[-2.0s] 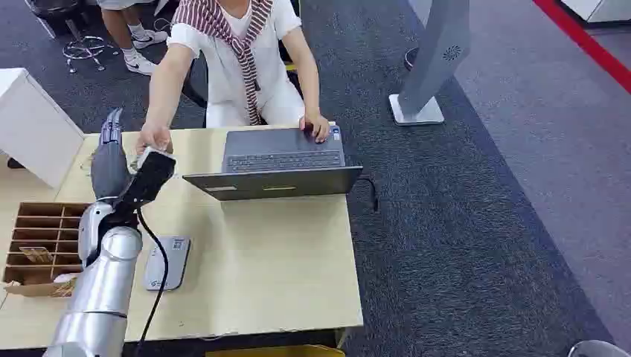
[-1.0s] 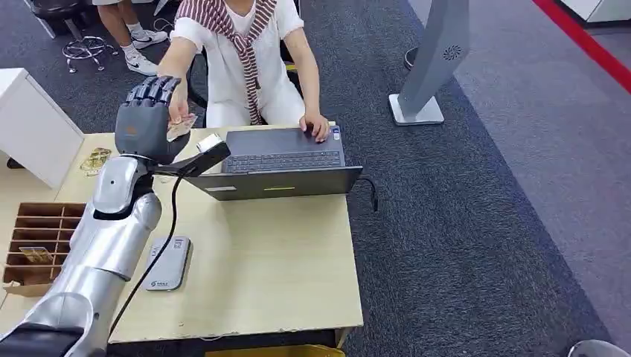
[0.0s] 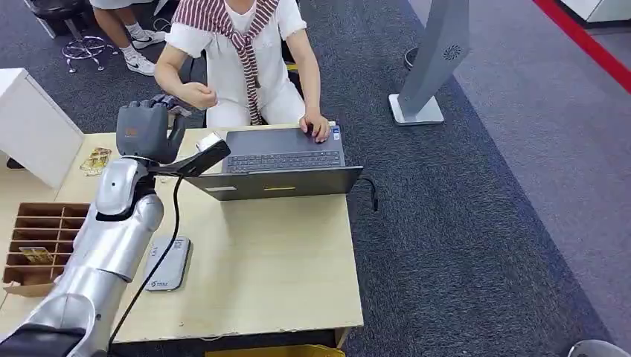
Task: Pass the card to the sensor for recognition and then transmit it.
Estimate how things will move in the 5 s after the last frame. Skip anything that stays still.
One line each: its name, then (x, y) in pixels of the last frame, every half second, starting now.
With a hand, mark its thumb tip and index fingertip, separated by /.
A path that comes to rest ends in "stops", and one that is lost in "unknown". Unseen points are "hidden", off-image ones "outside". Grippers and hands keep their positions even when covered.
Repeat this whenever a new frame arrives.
pale printed card: (176, 111) (164, 163) (162, 204) (162, 243) (164, 255) (168, 250) (170, 247) (161, 227) (138, 181) (128, 105) (139, 93)
robot hand: (180, 115)/(175, 103) (166, 169)/(167, 161) (165, 209)/(167, 202) (167, 246)/(168, 239) (169, 257)/(171, 250) (172, 251)/(174, 243) (174, 247)/(175, 239) (166, 227)/(167, 219) (146, 181)/(147, 175) (131, 106)/(131, 97) (147, 101)/(144, 81)
human hand on the left: (214, 95)/(213, 102) (254, 113)/(255, 119) (259, 117)/(260, 123) (255, 117)/(255, 123) (253, 117)/(253, 123) (252, 117)/(253, 123) (252, 117)/(253, 123) (245, 110)/(244, 117) (223, 92)/(220, 101) (120, 85)/(134, 108) (144, 89)/(140, 98)
human hand on the right: (303, 130)/(314, 136) (304, 130)/(315, 136) (284, 125)/(290, 131) (260, 118)/(257, 126) (250, 115)/(244, 123) (250, 114)/(244, 123) (249, 114)/(244, 123) (249, 115)/(243, 123) stops

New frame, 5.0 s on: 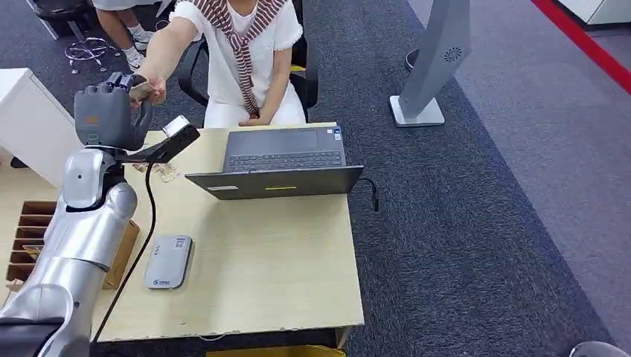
pale printed card: (139, 93) (131, 104) (143, 140) (147, 152) stops
robot hand: (147, 101)/(144, 81) (150, 129)/(120, 71) (131, 204)/(92, 153) (118, 251)/(91, 203) (112, 293)/(104, 238) (107, 298)/(102, 242) (107, 295)/(98, 239) (103, 296)/(89, 240) (93, 296)/(75, 248) (87, 291)/(70, 262) (79, 281)/(78, 271)
human hand on the left: (144, 89)/(140, 98) (132, 97)/(124, 100) (139, 129)/(131, 132) (188, 133)/(184, 135) (255, 120)/(256, 125) stops

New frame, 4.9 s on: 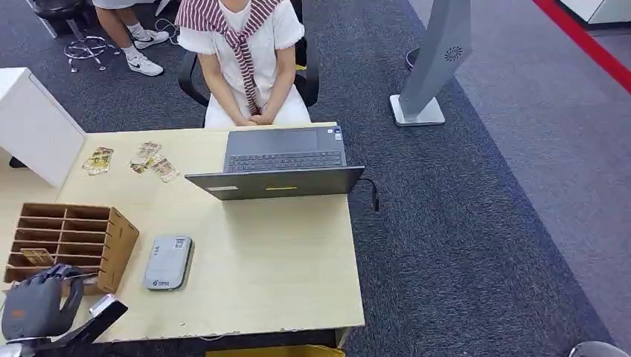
yellow printed card: (78, 278) (81, 277) (79, 270) (100, 195) (121, 120) (138, 73) (149, 69) (154, 93) (148, 149) (140, 151) (142, 154)
robot hand: (79, 281)/(78, 271) (81, 279)/(80, 270) (75, 276)/(75, 267) (97, 201)/(96, 191) (118, 125)/(117, 114) (138, 80)/(135, 60) (155, 82)/(147, 40) (158, 88)/(136, 27) (144, 100)/(98, 25) outside outside
human hand on the left: (253, 120)/(254, 125) (253, 120)/(254, 125) (253, 120)/(254, 125) (213, 99)/(217, 113) (172, 77)/(180, 102) (150, 64)/(157, 91) (154, 63)/(155, 82) (156, 86)/(151, 97) (151, 135)/(143, 138) (143, 139)/(132, 140) (147, 142)/(136, 143)

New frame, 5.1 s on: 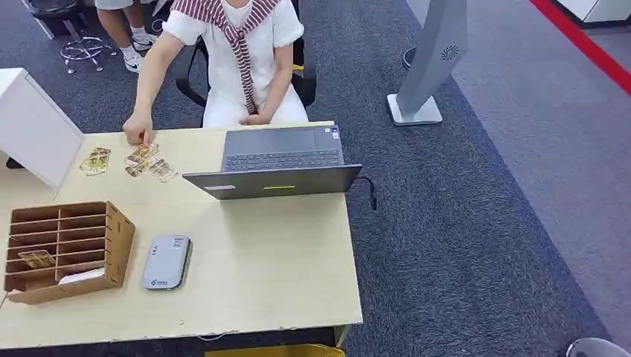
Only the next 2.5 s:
human hand on the left: (148, 143)/(137, 143) (150, 143)/(139, 142) (148, 143)/(138, 141) (160, 143)/(139, 154) (148, 138)/(135, 148) (136, 133)/(131, 143)

